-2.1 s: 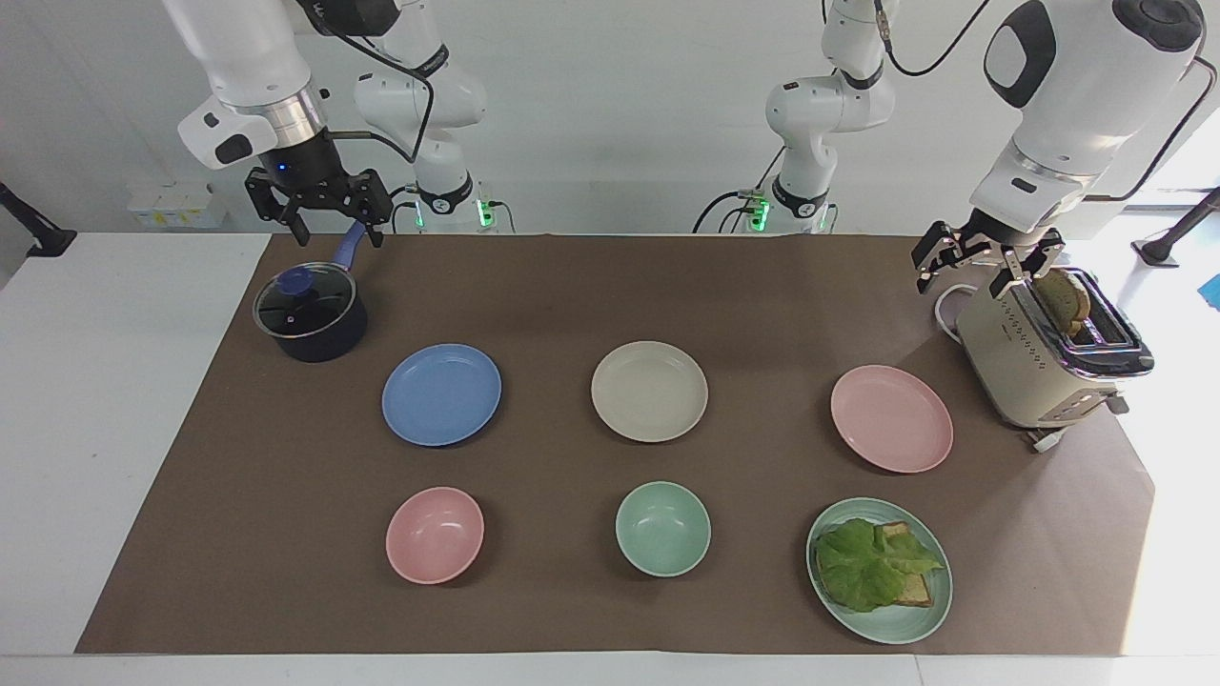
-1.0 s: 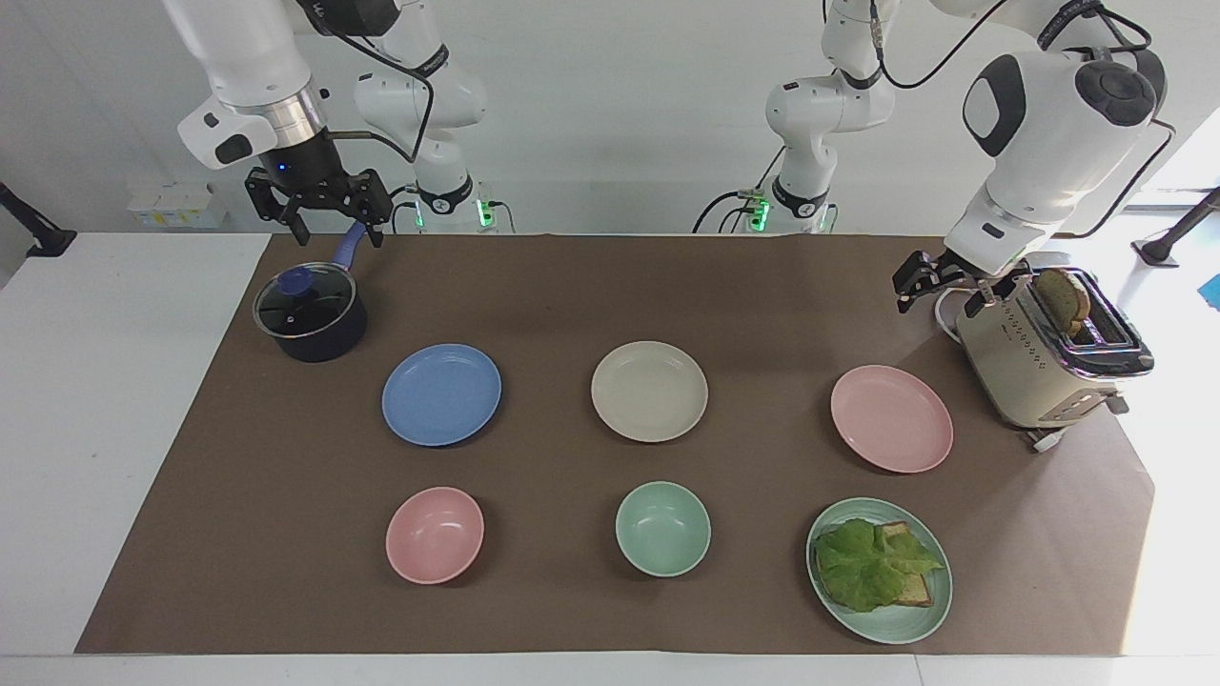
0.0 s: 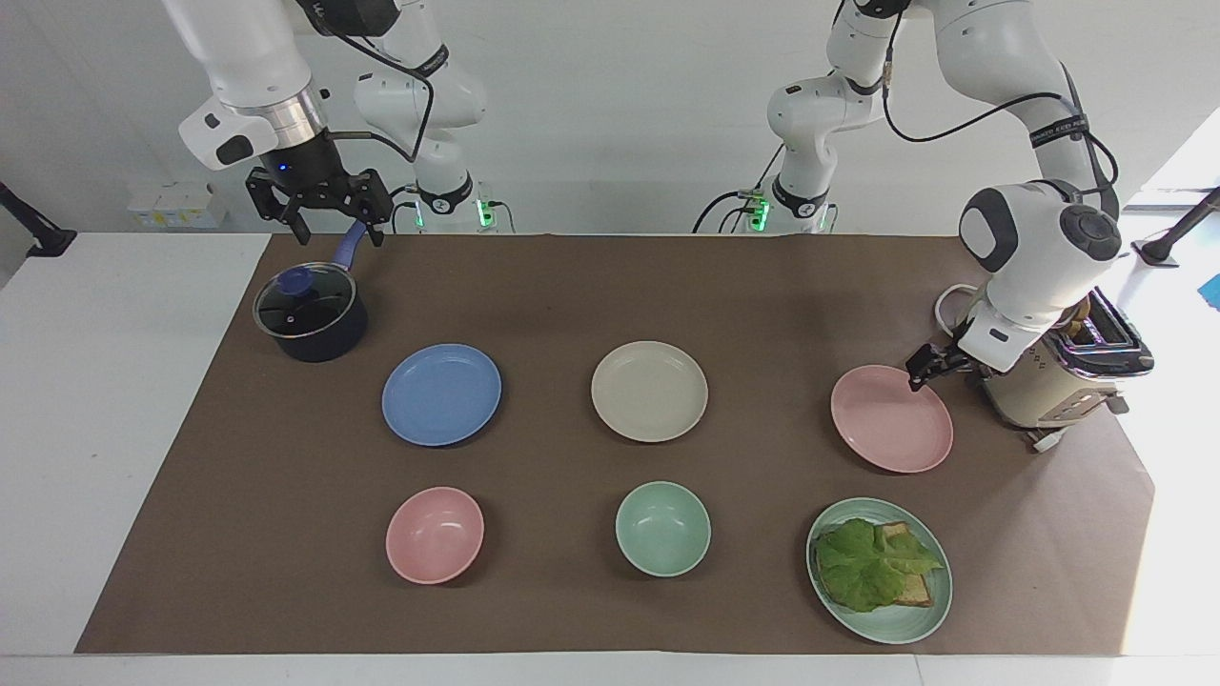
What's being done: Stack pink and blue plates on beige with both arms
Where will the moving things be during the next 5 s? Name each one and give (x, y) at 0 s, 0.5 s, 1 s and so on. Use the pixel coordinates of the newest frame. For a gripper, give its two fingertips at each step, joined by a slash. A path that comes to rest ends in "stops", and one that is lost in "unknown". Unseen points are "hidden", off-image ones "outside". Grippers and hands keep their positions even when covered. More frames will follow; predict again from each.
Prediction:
pink plate: (892, 417) (892, 417) (892, 417) (890, 419) (882, 415) (867, 389) (792, 369) (691, 366) (659, 392) stops
robot's left gripper: (918, 387)/(970, 384) (912, 407)/(959, 401) (908, 404)/(953, 396) (905, 397)/(937, 391) (919, 391)/(926, 390) (925, 368)/(927, 367) (859, 342)/(862, 342) (736, 350)/(738, 350) (711, 374)/(714, 374) (694, 378)/(732, 372) (783, 392)/(836, 385)

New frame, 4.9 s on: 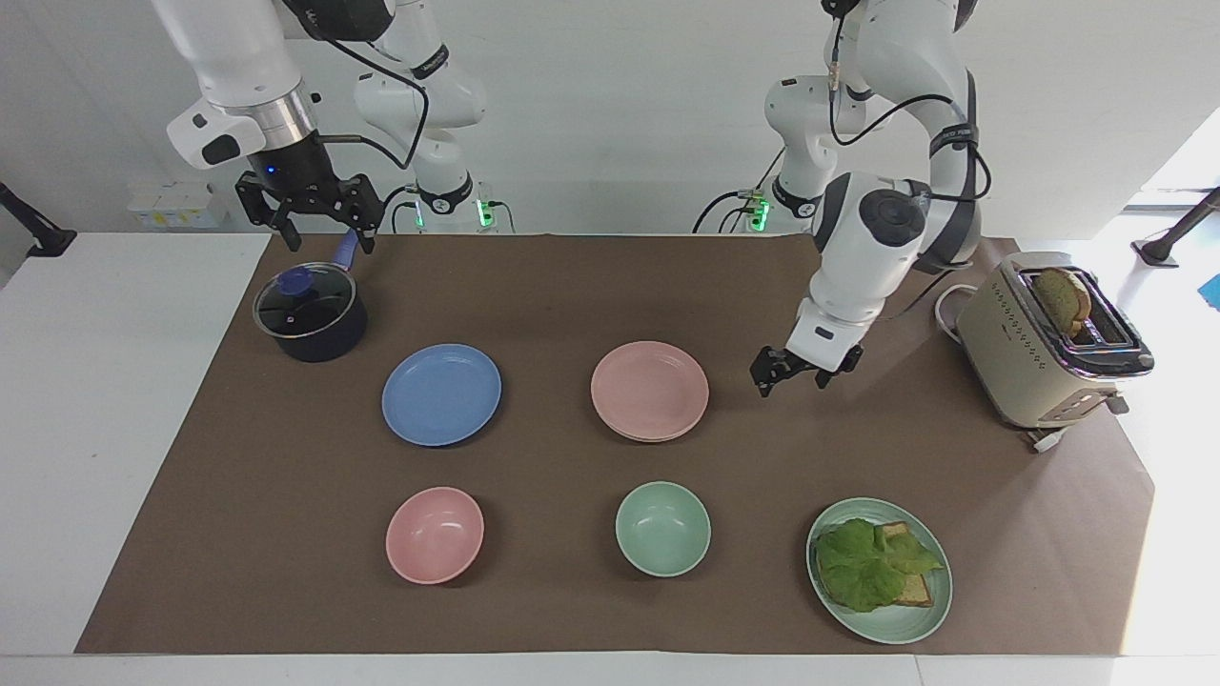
blue plate: (442, 394) (442, 394) (442, 394) (442, 394) (442, 394) (444, 394) (458, 396) (501, 386) (575, 380) (634, 381) (643, 382)
robot's left gripper: (766, 393)/(818, 384) (883, 353)/(944, 352) (890, 322)/(955, 321) (896, 322)/(961, 321) (908, 323)/(973, 321) stops
robot's right gripper: (299, 246)/(367, 249) (317, 328)/(380, 331) (328, 375)/(384, 378) (343, 381)/(396, 383) (354, 393)/(398, 391) (382, 401)/(396, 400) (398, 400)/(401, 400) (427, 384)/(430, 383) (516, 378)/(519, 378) (574, 380)/(577, 379) (582, 383)/(585, 382)

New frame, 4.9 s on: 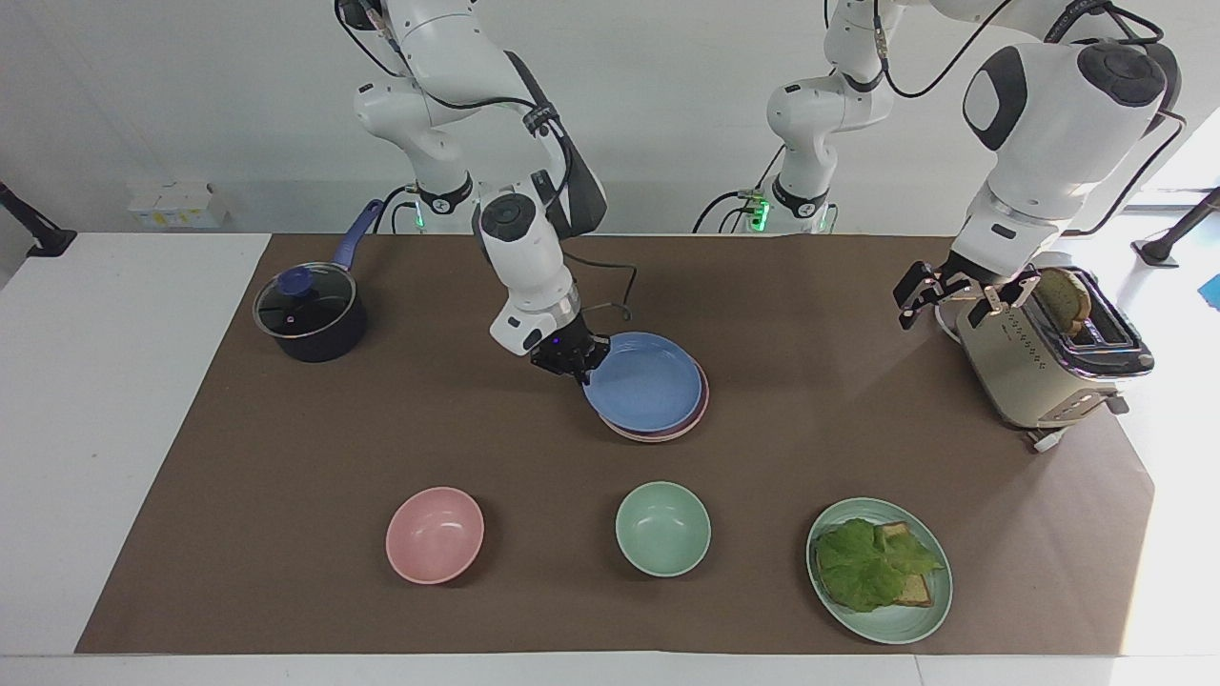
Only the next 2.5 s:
robot's right gripper: (582, 382)/(585, 381) (581, 384)/(587, 383) (562, 387)/(607, 380) (478, 389)/(536, 385) (344, 338)/(406, 340) (295, 276)/(363, 283)

